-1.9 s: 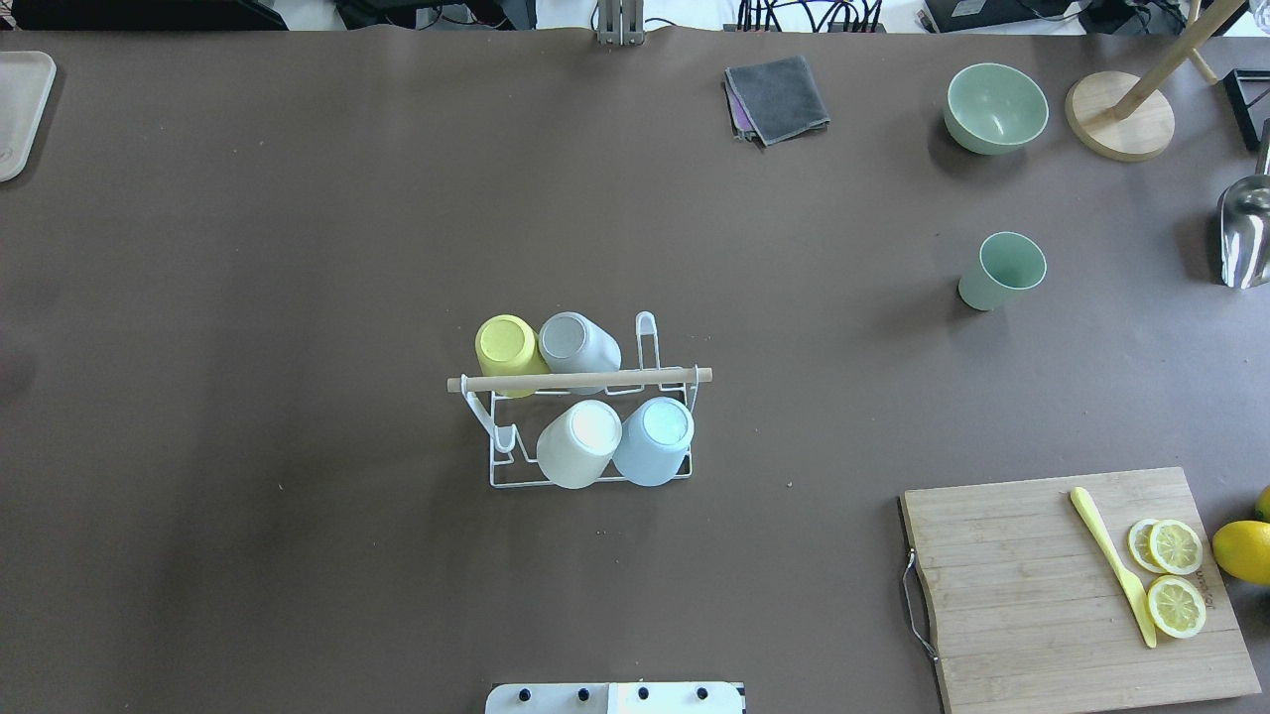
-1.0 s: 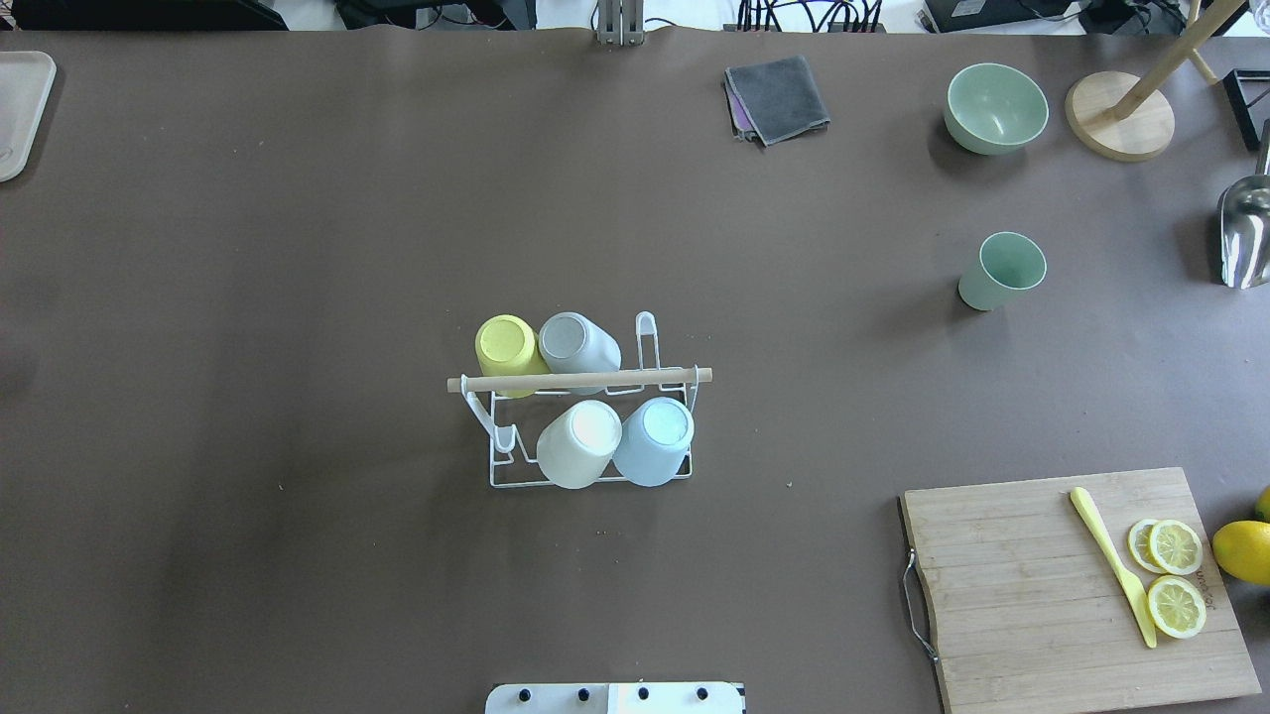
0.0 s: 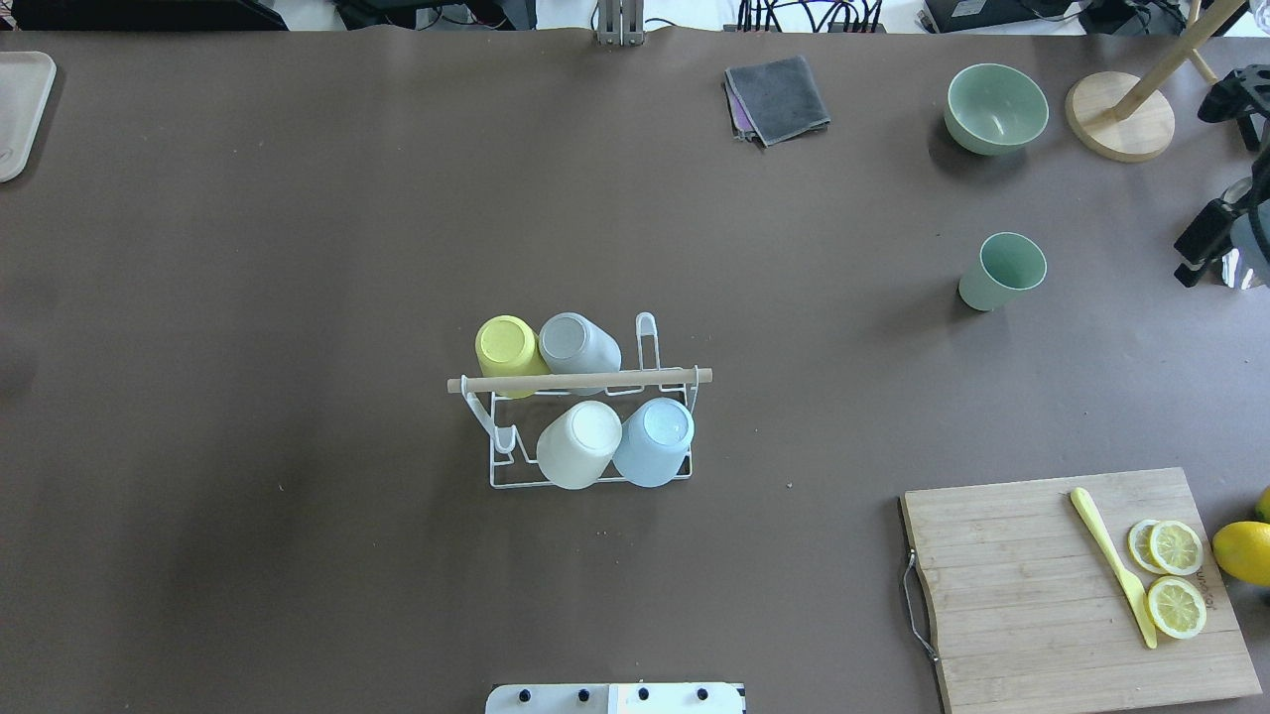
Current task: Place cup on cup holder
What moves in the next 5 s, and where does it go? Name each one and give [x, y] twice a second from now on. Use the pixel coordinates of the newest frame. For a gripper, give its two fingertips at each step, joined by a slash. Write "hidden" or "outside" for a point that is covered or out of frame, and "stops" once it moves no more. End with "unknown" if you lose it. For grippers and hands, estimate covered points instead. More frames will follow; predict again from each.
robot's right gripper: [1183, 282]/[1254, 261] [1074, 271]/[1144, 246] [978, 246]/[1044, 218] [972, 267]/[1031, 232] [964, 248]/[1021, 211] [954, 243]/[1007, 205] [948, 260]/[999, 221] [957, 272]/[1001, 229] [961, 284]/[1001, 239] [968, 293]/[1005, 247] [974, 300]/[1008, 252]

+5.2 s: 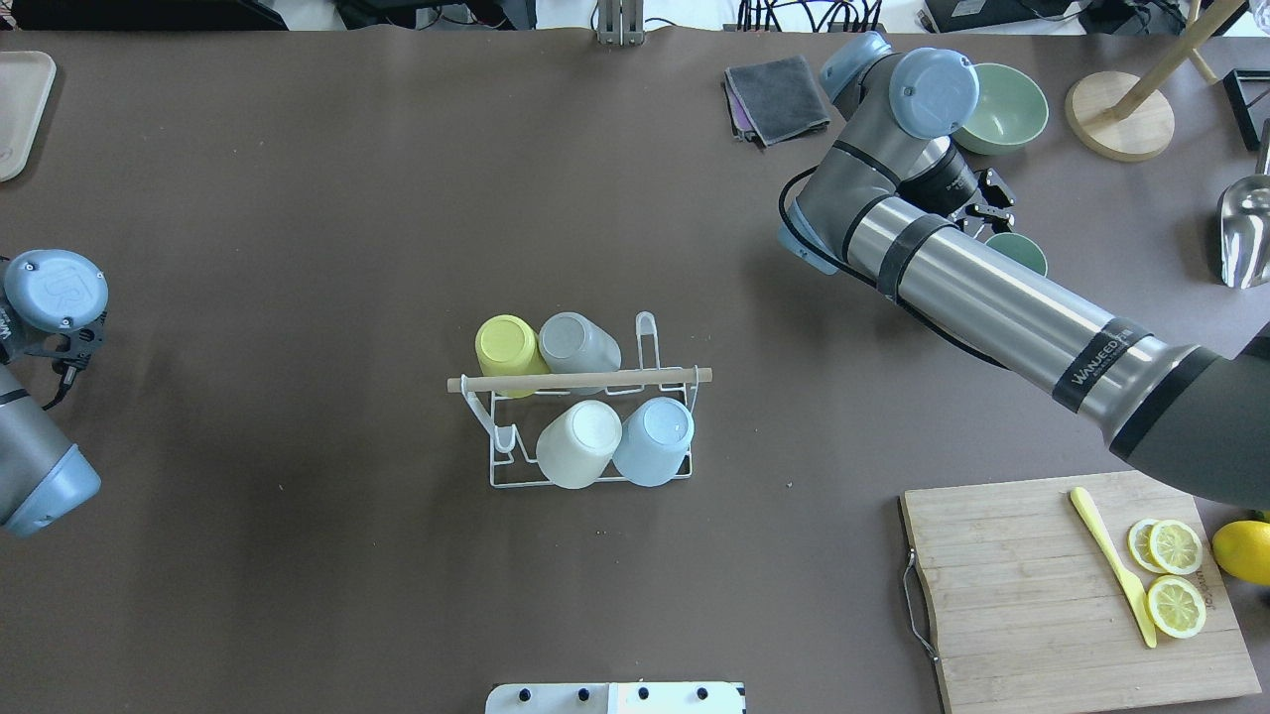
mint green cup: [1002, 272] [1002, 272] [1002, 272] [1007, 265] [1004, 241] [950, 212] [895, 181] [838, 144] [789, 123] [747, 155] [726, 168]
robot's right gripper: [978, 299]/[1011, 251] [984, 299]/[1016, 251] [988, 301]/[1018, 254] [996, 295]/[1018, 258] [1003, 260]/[1024, 224] [945, 214]/[970, 179] [887, 206]/[913, 173] [832, 168]/[857, 135] [787, 146]/[809, 107] [733, 187]/[752, 147] [717, 210]/[731, 165]

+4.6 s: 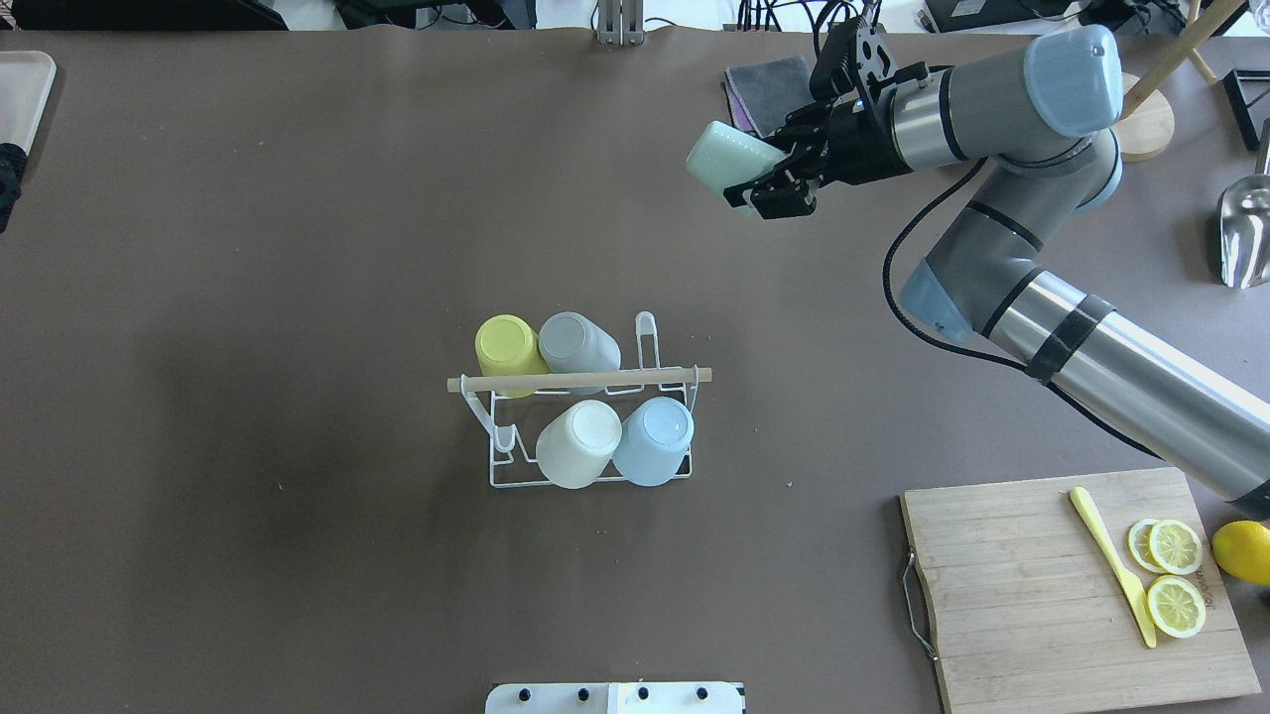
mint green cup: [736, 167] [722, 168] [694, 197] [665, 228] [660, 251] [655, 273] [654, 290] [671, 290] [673, 317] [669, 337] [671, 337]
pale pink cup: hidden hidden hidden [63, 131] [94, 143] [125, 154] [156, 171] [187, 204] [208, 259] [288, 318] [419, 374]
robot's left gripper: outside outside [44, 108]/[30, 171] [59, 98]/[54, 164] [98, 113]/[103, 181] [139, 131]/[150, 200] [165, 142]/[182, 212] [215, 175]/[233, 248] [240, 217]/[254, 294] [311, 281]/[319, 363] [463, 339]/[469, 419]
robot's right gripper: [726, 195]/[744, 155] [713, 204]/[726, 157] [665, 214]/[683, 165] [648, 259]/[668, 209] [631, 281]/[652, 230] [623, 314]/[642, 261] [635, 317]/[654, 264] [649, 323]/[668, 268] [662, 326]/[688, 252] [695, 290]/[717, 217] [793, 240]/[811, 176]

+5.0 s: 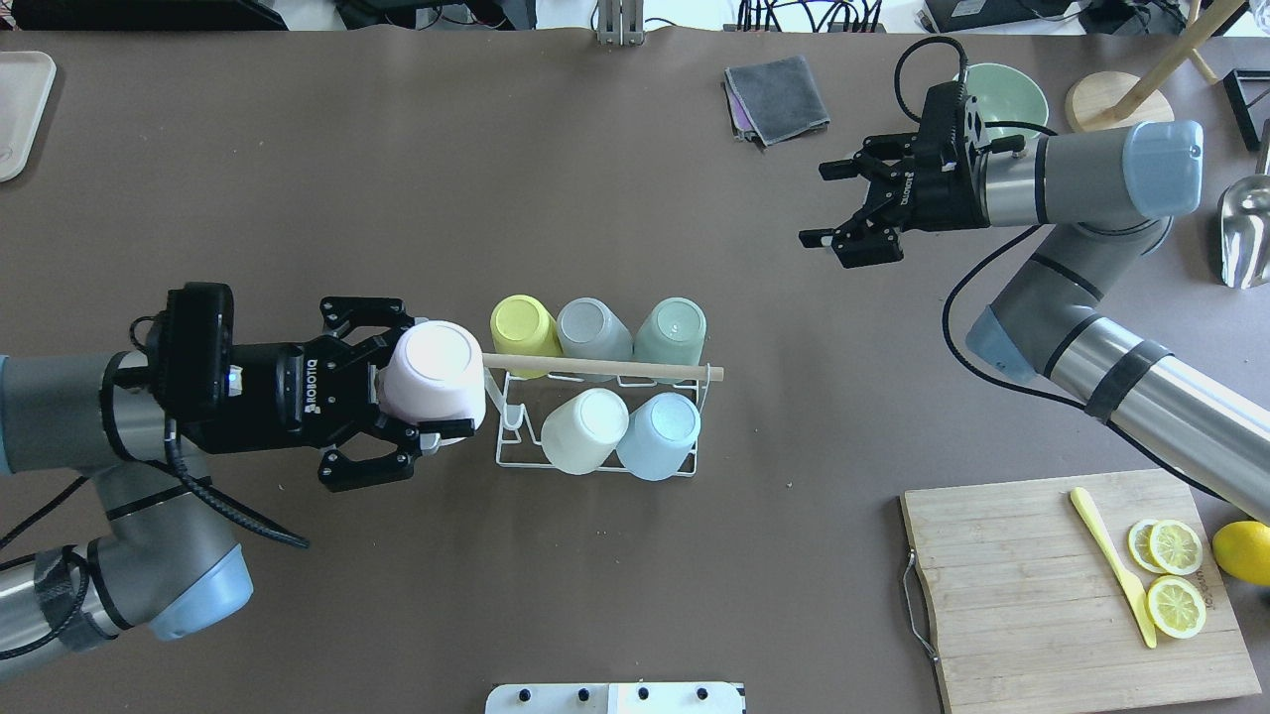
pale pink cup: [431, 379] [500, 359] [505, 372] [507, 387] [516, 394] [519, 405] [518, 416] [520, 433] stops
robot's left gripper: [473, 339]/[479, 419] [533, 320]/[545, 394] [541, 338]/[552, 412] [534, 347]/[544, 420] [545, 356]/[554, 429] [545, 364]/[552, 436] [545, 377]/[552, 448] [535, 366]/[544, 457] [533, 359]/[543, 452] [513, 304]/[529, 399] [462, 221]/[485, 311]
robot's right gripper: [799, 235]/[818, 172] [883, 184]/[917, 140] [938, 173]/[987, 145] [1060, 233]/[1127, 216] [1225, 285]/outside outside outside outside outside outside outside

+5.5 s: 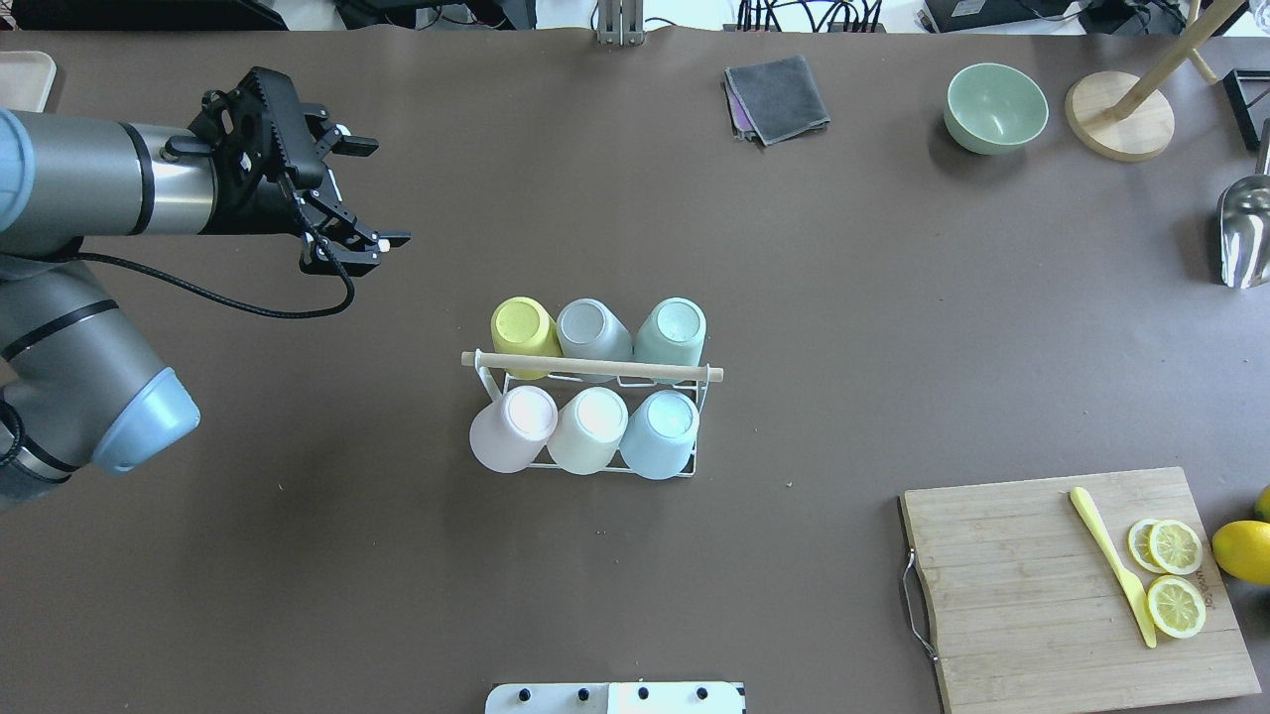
robot's left gripper: [375, 153]/[405, 236] [272, 165]/[313, 233] [195, 164]/[252, 220] [86, 179]/[157, 210] outside outside outside stops

